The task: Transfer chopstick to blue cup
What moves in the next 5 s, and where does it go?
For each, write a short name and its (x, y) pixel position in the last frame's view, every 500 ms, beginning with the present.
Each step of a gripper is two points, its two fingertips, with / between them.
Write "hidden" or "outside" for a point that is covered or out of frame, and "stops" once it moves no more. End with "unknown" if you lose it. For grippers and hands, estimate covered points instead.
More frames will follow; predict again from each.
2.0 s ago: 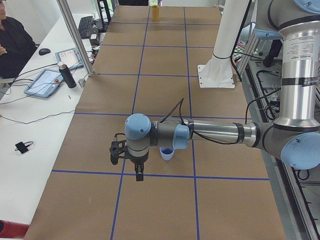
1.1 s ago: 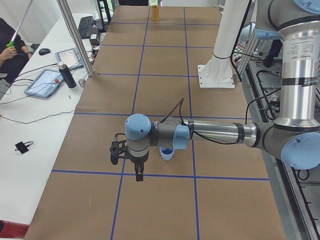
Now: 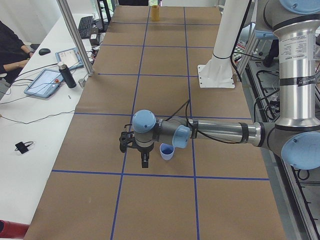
blue cup: (167, 153) (167, 153) (167, 153) (167, 153) hidden hidden hidden (140, 67) (143, 68) (147, 69) (148, 69)
robot's left gripper: (158, 166)/(158, 150) (166, 162)/(166, 147) (169, 162)/(168, 147) (167, 160)/(167, 153) (166, 146)/(166, 145) (150, 114)/(150, 114) (141, 78)/(141, 77) (142, 66)/(142, 66) (146, 68)/(146, 68) (148, 70)/(148, 69) (148, 71)/(148, 70)

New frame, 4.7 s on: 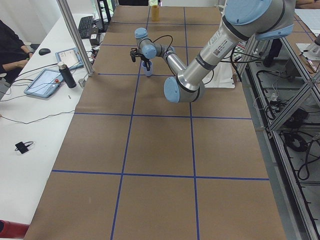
robot's left gripper: (149, 71)/(148, 70) (148, 70)/(147, 67) (141, 71)/(139, 62) (138, 73)/(136, 63) stops
robot's right gripper: (160, 3)/outside (159, 3)/outside (159, 2)/outside (158, 2)/outside (156, 1)/outside (158, 2)/outside (160, 4)/(162, 2) (160, 4)/(160, 3) (159, 3)/(159, 3) (159, 1)/(159, 1) outside

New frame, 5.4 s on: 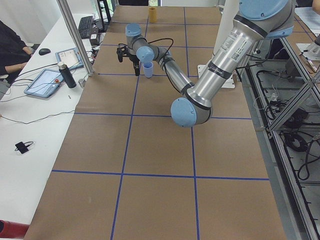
pink chopstick: hidden (138, 2) (140, 13) (142, 30) (147, 46) (154, 55) (154, 58) (153, 63) stops
robot's left gripper: (137, 76)/(135, 65) (133, 81)/(132, 70) (120, 103)/(121, 91) (111, 121)/(114, 108) (111, 126)/(114, 113) (111, 128)/(114, 115) (111, 128)/(114, 115) (112, 130)/(115, 116) (111, 131)/(114, 118) (110, 138)/(113, 124) (113, 169)/(118, 151)
robot's right gripper: outside outside outside (145, 19)/(146, 19) (158, 37)/(158, 37) (163, 46)/(163, 46) (163, 50)/(163, 49) (158, 51)/(160, 48) (143, 36)/(145, 34) (140, 15)/(141, 13) (151, 6)/(151, 1)

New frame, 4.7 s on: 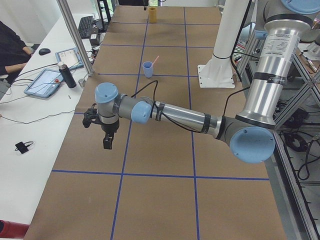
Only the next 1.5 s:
robot's left gripper: (110, 151)/(115, 136) (120, 179)/(124, 160) (124, 183)/(127, 165) (125, 183)/(128, 164)
robot's right gripper: (146, 10)/(145, 6) (155, 4)/outside (157, 2)/outside (157, 2)/outside

